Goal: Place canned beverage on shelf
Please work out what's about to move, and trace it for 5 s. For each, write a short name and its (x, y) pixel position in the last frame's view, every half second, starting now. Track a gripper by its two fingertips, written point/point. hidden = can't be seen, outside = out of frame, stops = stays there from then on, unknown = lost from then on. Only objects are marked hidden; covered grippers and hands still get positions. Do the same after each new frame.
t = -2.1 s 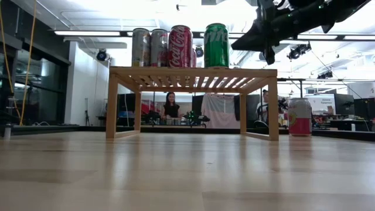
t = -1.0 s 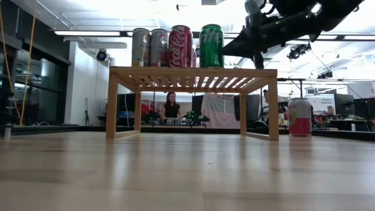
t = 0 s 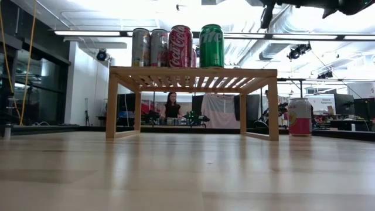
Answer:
robot's left gripper: outside outside outside outside outside outside outside outside outside (174, 9)/outside (175, 25)/outside
robot's right gripper: outside outside outside outside outside outside outside outside outside outside/(208, 8) outside/(202, 4)

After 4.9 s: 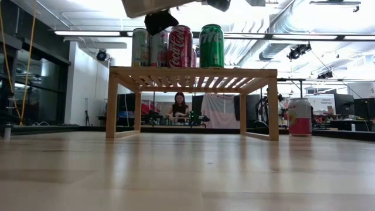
tall slim silver Diet Coke can: (161, 2) (163, 3) (158, 4) (133, 6) (129, 19) (136, 27) (143, 35) stops
robot's left gripper: (177, 26)/outside (172, 18)/outside (164, 18)/outside (150, 3)/outside (138, 26)/(141, 13) (148, 43)/(155, 34) (152, 51)/(160, 44) (150, 55)/(162, 46) (149, 47)/(160, 37) (143, 30)/(152, 16) (143, 28)/(150, 15)
robot's right gripper: outside outside/(199, 5) outside/(201, 2) outside/(209, 3) outside/(212, 11) outside/(200, 4) outside/(197, 2) stops

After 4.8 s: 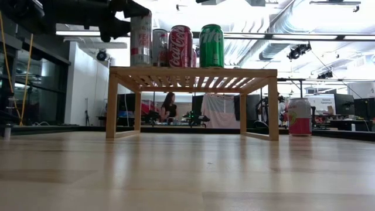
tall slim silver Diet Coke can: (141, 37) (147, 35) (153, 37) (158, 40) stops
robot's left gripper: (142, 26)/(150, 12) (152, 24)/(158, 14) (155, 24)/(161, 14) (161, 31)/(168, 22) (159, 34)/(169, 25) (157, 29)/(168, 18) outside outside outside stops
robot's right gripper: outside/(197, 2) outside/(197, 2) outside/(193, 7) outside/(190, 4) outside/(190, 4) outside/(190, 4) outside outside outside/(286, 8) outside/(313, 14) outside

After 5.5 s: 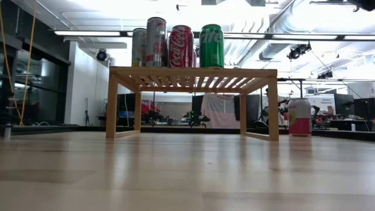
green Sprite can: hidden hidden hidden (276, 4) (236, 6) (243, 27) (242, 10) (228, 2) (209, 1) (205, 1) (204, 1)
robot's left gripper: outside outside outside outside outside outside outside outside (215, 0)/outside stops
robot's right gripper: outside outside outside outside outside (247, 20)/(258, 31) outside/(265, 8) outside outside outside outside

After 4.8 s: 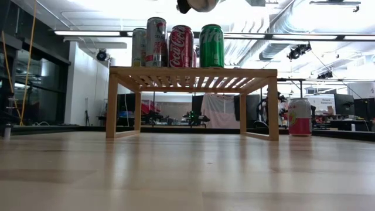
green Sprite can: (203, 1) (206, 2) (205, 2) (194, 2) (187, 2) hidden hidden hidden hidden hidden hidden
robot's left gripper: outside outside (214, 1)/outside (195, 16)/outside outside outside outside outside outside outside outside
robot's right gripper: outside outside outside outside outside outside outside outside outside outside outside/(243, 12)

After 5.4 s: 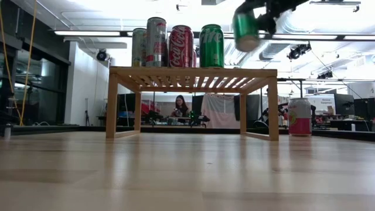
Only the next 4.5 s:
green Sprite can: (246, 30) (226, 47) (220, 50) (218, 51) (217, 51) (217, 51) (217, 51) (216, 51) stops
robot's right gripper: (236, 15)/(240, 29) (215, 35)/(221, 45) (210, 39)/(216, 49) (209, 36)/(217, 49) (209, 25)/(218, 39) (222, 27)/(225, 39) (224, 27)/(222, 44) (223, 36)/(218, 50) (220, 41)/(213, 52) (217, 46)/(213, 54)

